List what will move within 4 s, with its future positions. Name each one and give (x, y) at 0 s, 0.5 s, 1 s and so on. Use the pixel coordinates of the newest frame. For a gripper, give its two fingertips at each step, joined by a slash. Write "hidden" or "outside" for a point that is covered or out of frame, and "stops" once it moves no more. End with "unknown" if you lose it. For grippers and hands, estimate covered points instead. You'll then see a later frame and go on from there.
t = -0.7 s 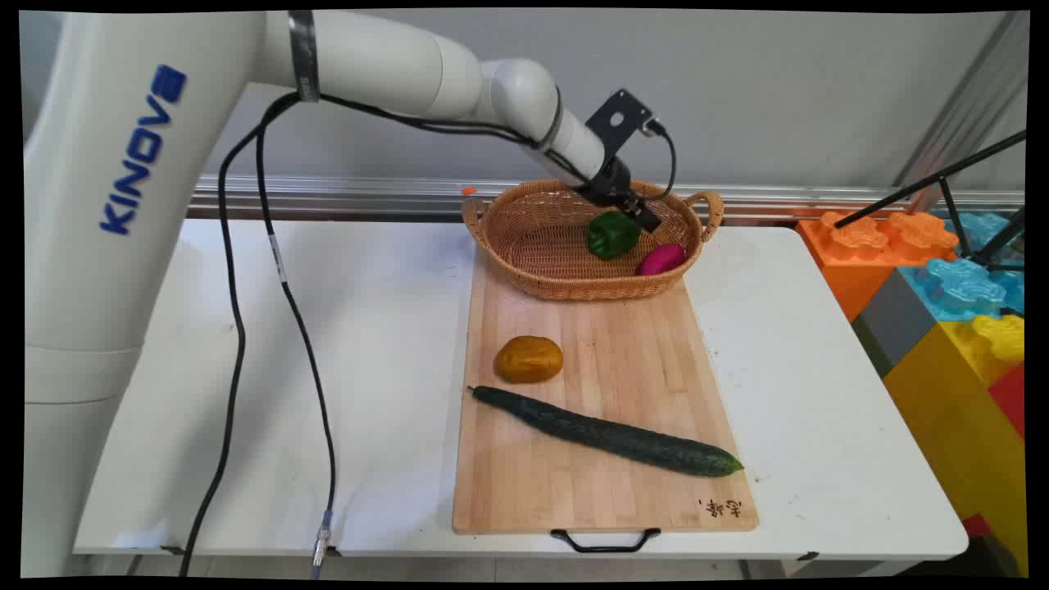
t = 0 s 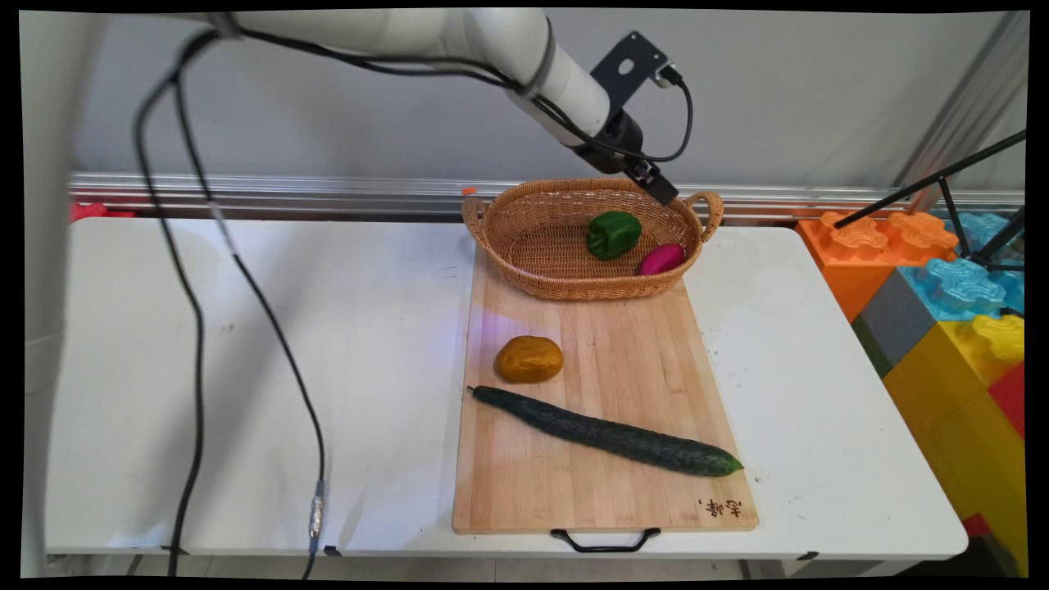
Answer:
yellow-brown potato: (528, 359) (528, 359) (528, 359) (528, 359) (528, 359) (530, 350) (556, 317) (579, 228) (560, 194)
black robot gripper: (670, 200)/(659, 172) (617, 256)/(613, 229) (563, 311)/(568, 286) (519, 362)/(530, 335) (525, 384)/(534, 345) (533, 373)/(537, 339) (560, 338)/(561, 307) (585, 251)/(583, 218) (568, 213)/(566, 184)

